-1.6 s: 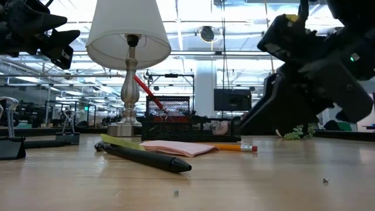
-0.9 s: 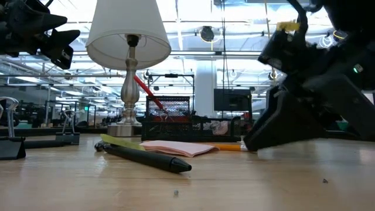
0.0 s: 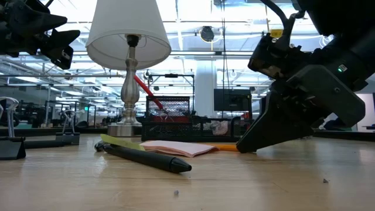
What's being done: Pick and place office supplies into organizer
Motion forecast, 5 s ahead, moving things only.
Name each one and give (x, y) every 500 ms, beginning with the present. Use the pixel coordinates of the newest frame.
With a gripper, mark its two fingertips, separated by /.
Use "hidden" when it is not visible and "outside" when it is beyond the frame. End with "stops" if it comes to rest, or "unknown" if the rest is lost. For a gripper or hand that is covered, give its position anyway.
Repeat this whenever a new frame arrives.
orange pencil: (201, 147) (193, 147) (187, 143) (190, 120) (196, 74) (204, 79) (204, 79) (223, 110) (243, 141) (251, 153) (251, 153)
black stylus pen: (146, 158) (133, 162) (122, 165) stops
pink sticky note pad: (179, 148) (171, 150) (165, 152) stops
yellow sticky note: (122, 142) (112, 144) (104, 145) stops
robot's left gripper: (78, 33)/(66, 21) (78, 33)/(66, 21) (78, 33)/(66, 21) (78, 33)/(66, 21) (78, 33)/(66, 21) (78, 33)/(66, 21) (78, 33)/(66, 21) (77, 21)/(65, 5) (76, 42)/(68, 24) (93, 54)/(88, 36) (121, 17)/outside
robot's right gripper: (250, 166)/(249, 163) (248, 163)/(248, 162) (241, 149)/(241, 148) (236, 121)/(236, 120) (233, 70)/(233, 70) (234, 72)/(234, 71) (242, 66)/(242, 66) (260, 70)/(259, 69) (257, 35)/(257, 35) (283, 64)/(280, 65) (335, 102)/(326, 103)

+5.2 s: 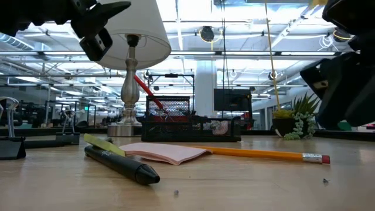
orange pencil: (251, 153) (240, 148) (231, 143) (231, 141) (231, 141) (231, 141) (231, 141) (230, 141) (228, 140) (221, 132) (203, 109)
robot's left gripper: (130, 3)/outside (133, 6)/outside (132, 8)/outside (134, 10)/outside (134, 11)/outside (134, 11)/outside (135, 8)/outside (136, 10)/outside (137, 14)/outside (157, 30)/(157, 10) (196, 63)/(200, 49)
robot's right gripper: (346, 120)/(320, 122) (352, 173)/(315, 161) (299, 107)/(288, 98) (289, 134)/(284, 128) (279, 140)/(275, 136) (274, 147)/(270, 144) (280, 157)/(278, 156) (281, 158)/(280, 158) (278, 144)/(277, 143) (266, 127)/(265, 127) (253, 109)/(252, 109)

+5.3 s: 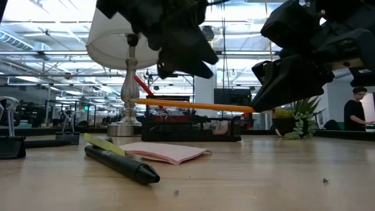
orange pencil: (201, 106) (202, 108) (211, 132) (215, 146) (214, 145) (214, 145) (214, 145) (213, 134) (211, 120) (209, 106) (204, 97)
robot's left gripper: (211, 77)/(215, 65) (204, 92)/(208, 81) (200, 100)/(203, 90) (194, 112)/(197, 103) (195, 112)/(198, 103) (196, 111)/(200, 102) (196, 111)/(199, 102) (198, 111)/(201, 103) (221, 94)/(227, 79) (219, 97)/(227, 79) (201, 111)/(207, 97)
robot's right gripper: (253, 109)/(252, 109) (251, 106)/(251, 106) (246, 98)/(246, 98) (276, 126)/(271, 125) (275, 123)/(263, 121) (269, 164)/(259, 157) (282, 182)/(279, 179) (277, 160)/(277, 160) (267, 123)/(266, 122) (256, 109)/(255, 109) (242, 99)/(242, 99)

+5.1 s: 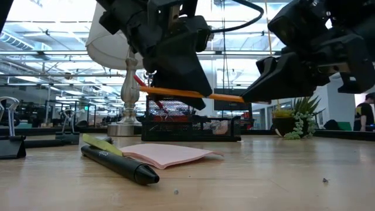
orange pencil: (203, 96) (201, 97) (214, 81) (227, 64) (240, 47) (251, 35) (252, 32) (251, 31) (244, 49) (220, 70) (190, 64)
robot's left gripper: (203, 108)/(209, 96) (207, 103)/(207, 102) (206, 101)/(206, 99) (231, 69)/(232, 67) (248, 50)/(249, 48) (255, 35)/(256, 33) (256, 35)/(257, 32) (255, 36)/(257, 31) (229, 29)/(238, 5) (163, 31)/(163, 9) (142, 21)/outside
robot's right gripper: (243, 99)/(242, 99) (244, 100)/(243, 100) (253, 56)/(244, 59) (292, 63)/(281, 68) (320, 49)/(303, 60) (304, 12)/(289, 26) (289, 6)/(279, 16) (284, 13)/(282, 15) (280, 27)/(278, 29) (242, 47)/(242, 48) (203, 40)/(203, 40)

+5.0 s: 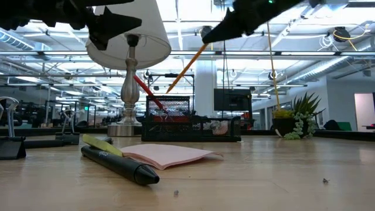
orange pencil: (190, 64) (192, 83) (182, 90) (183, 101) stops
robot's left gripper: (142, 21)/outside (142, 25)/(136, 1) (142, 29)/(135, 5) (141, 34)/(135, 11) (140, 39)/(134, 17) (141, 40)/(136, 20) (142, 47)/(140, 28) stops
robot's right gripper: (203, 40)/(203, 40) (201, 60)/(201, 60) (192, 66)/(192, 66) (195, 57)/(195, 56) outside outside (274, 23)/(260, 34) (315, 83)/(301, 92) (307, 82)/(295, 92) (372, 35)/(336, 54) (369, 87)/(337, 90)

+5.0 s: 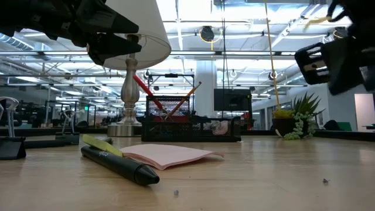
robot's right gripper: (369, 87)/(337, 90) (357, 64)/(333, 71) (331, 6)/(326, 24) (318, 17)/(316, 32) outside/(317, 15) outside/(307, 2) (352, 25)/(372, 32) (354, 73)/outside (369, 106)/outside outside outside

